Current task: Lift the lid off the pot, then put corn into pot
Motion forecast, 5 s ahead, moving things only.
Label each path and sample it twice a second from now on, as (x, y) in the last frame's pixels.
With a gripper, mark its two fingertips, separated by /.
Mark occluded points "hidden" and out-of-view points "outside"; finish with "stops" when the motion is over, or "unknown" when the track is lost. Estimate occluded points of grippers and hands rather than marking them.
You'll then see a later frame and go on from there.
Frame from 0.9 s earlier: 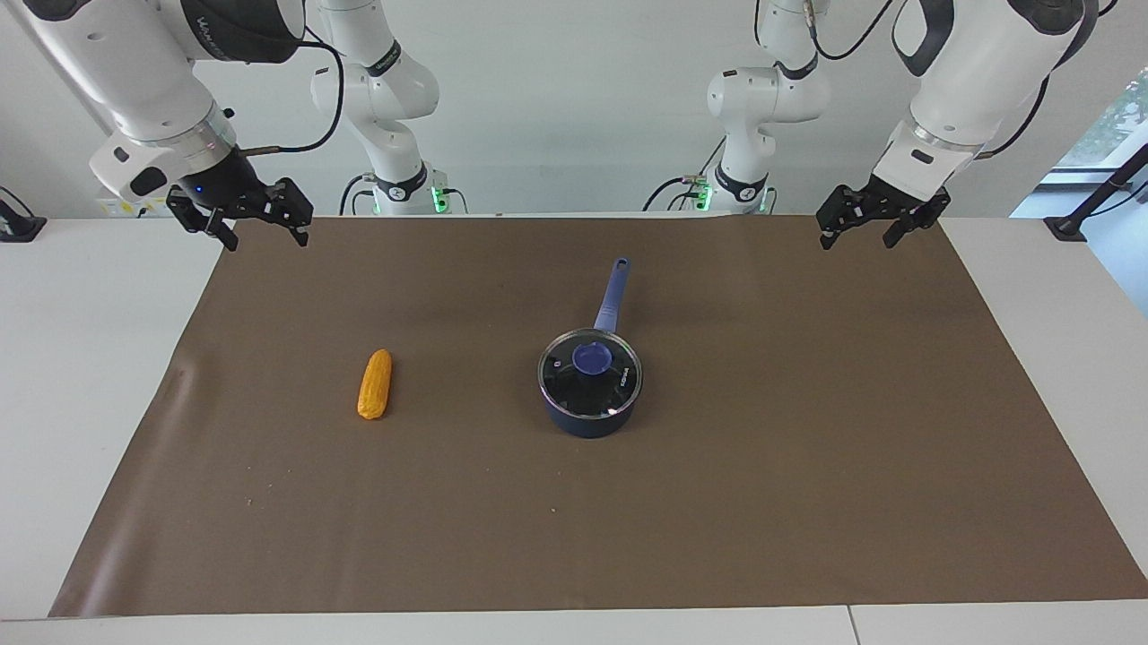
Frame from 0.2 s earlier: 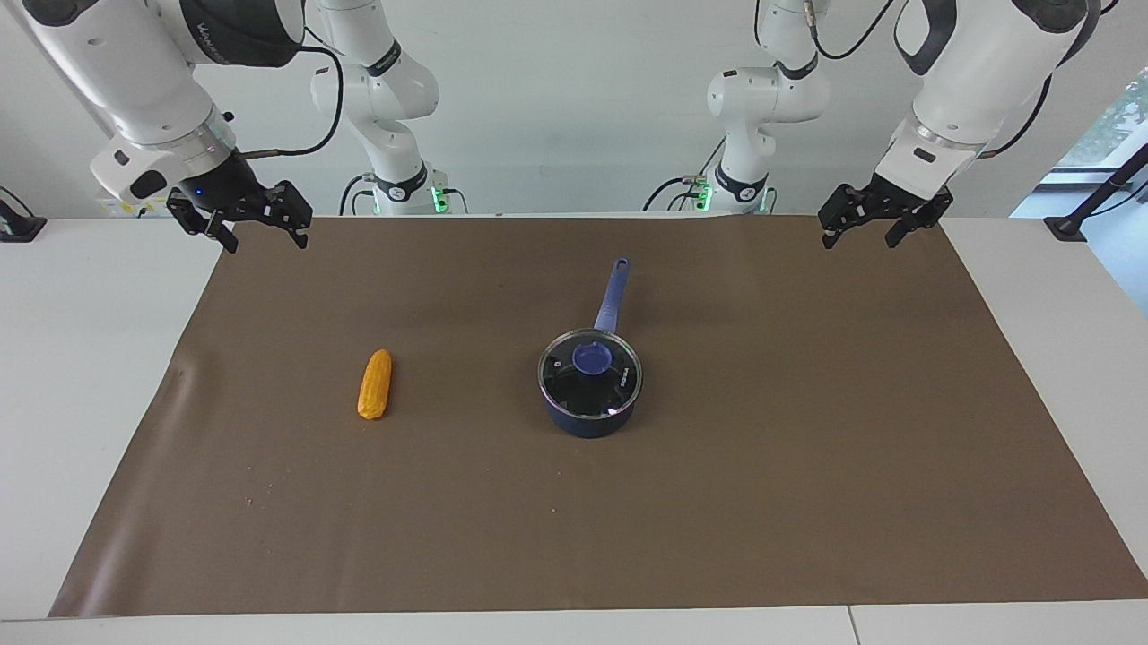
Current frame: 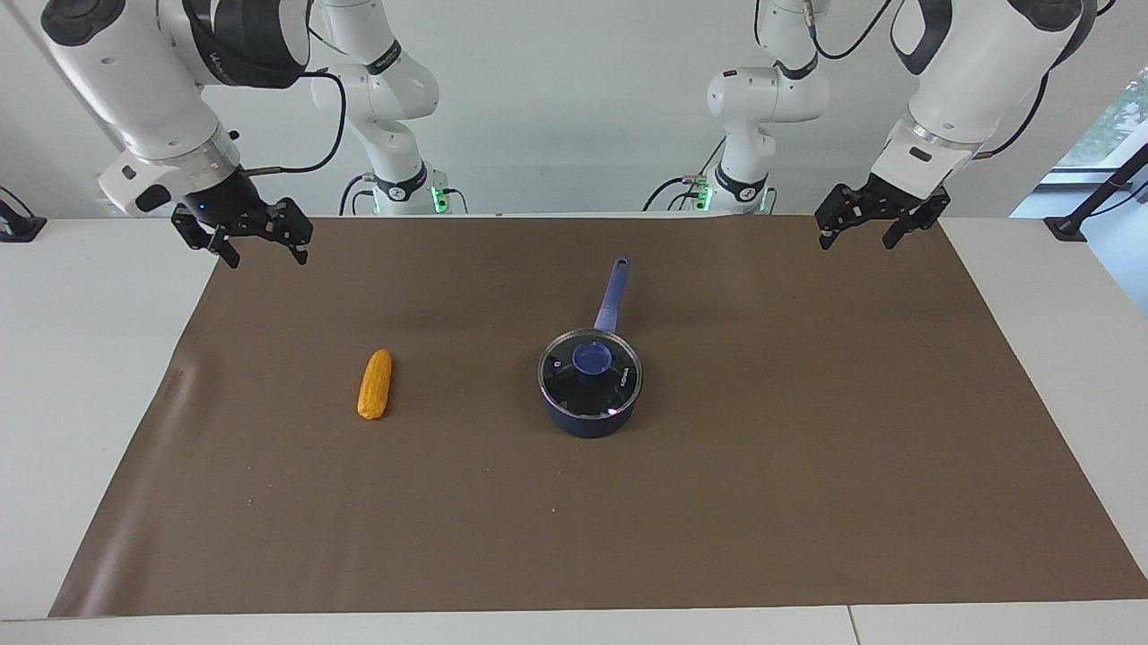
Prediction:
yellow corn cob: (375, 383) (375, 383) (375, 383) (375, 383) (375, 383) (377, 385) (380, 373) (360, 310) (355, 284) (380, 292) (483, 329)
glass lid with blue knob: (590, 371) (590, 371) (590, 371) (590, 371) (590, 371) (590, 371) (590, 371) (592, 371) (592, 371) (618, 358) (725, 356)
robot's left gripper: (826, 244)/(886, 243) (700, 281)/(758, 278) (566, 358)/(620, 355) (564, 362)/(618, 358) (564, 367)/(617, 362) (568, 362)/(618, 358) (568, 367)/(618, 362) (573, 368)/(612, 364) (574, 367)/(611, 364) (584, 347)/(622, 343) (718, 349)/(759, 346)
robot's right gripper: (238, 263)/(301, 260) (288, 320)/(345, 317) (339, 377)/(391, 374) (345, 380)/(395, 377) (358, 383)/(400, 379) (372, 385)/(392, 384) (375, 374)/(396, 372) (355, 306)/(380, 303) (345, 274)/(371, 270) (357, 277)/(383, 274) (482, 324)/(507, 323)

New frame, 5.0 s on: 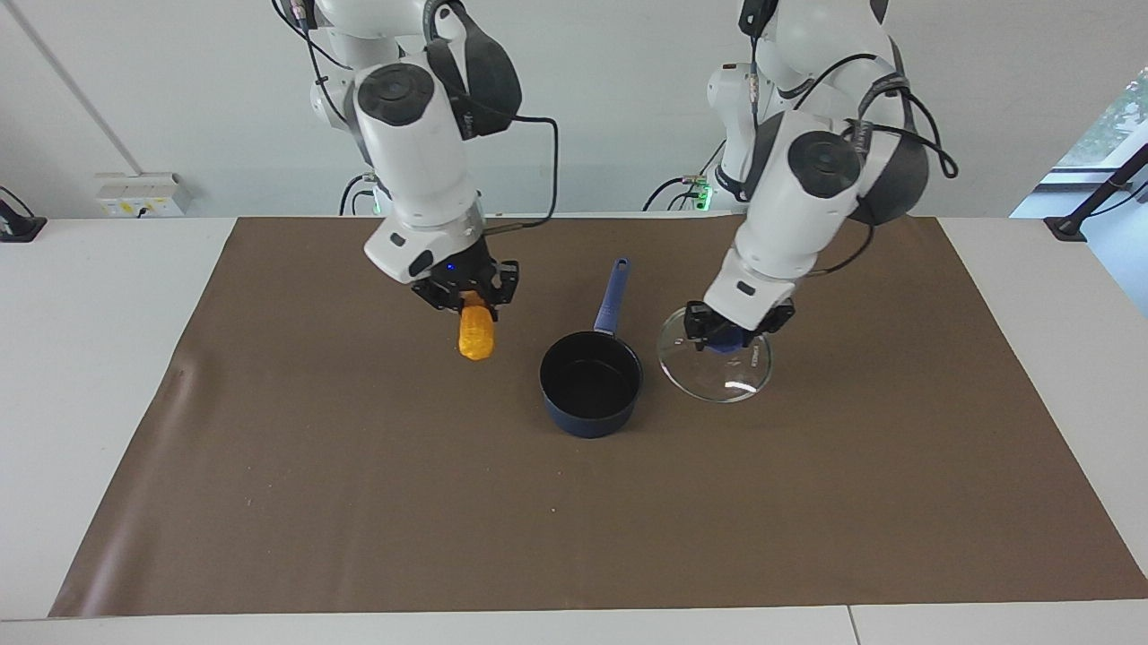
yellow corn cob: (475, 326) (573, 360) (579, 378) (587, 383) (593, 387) stops
glass lid with blue knob: (716, 353) (838, 387) (832, 385) stops
robot's left gripper: (704, 347)/(744, 344) (830, 380)/(867, 380) (823, 378)/(858, 379) (820, 371)/(870, 372) (817, 327)/(872, 328) (825, 243)/(882, 244) (832, 240)/(889, 238) (838, 249)/(894, 247) (845, 249)/(904, 246) (851, 249)/(909, 246) (855, 249)/(913, 246)
robot's right gripper: (470, 320)/(495, 318) (561, 354)/(583, 352) (568, 371)/(589, 370) (576, 373)/(597, 371) (559, 365)/(610, 360) (415, 350)/(478, 349) (299, 277)/(366, 277) (262, 237)/(327, 238) (237, 236)/(302, 240) stops

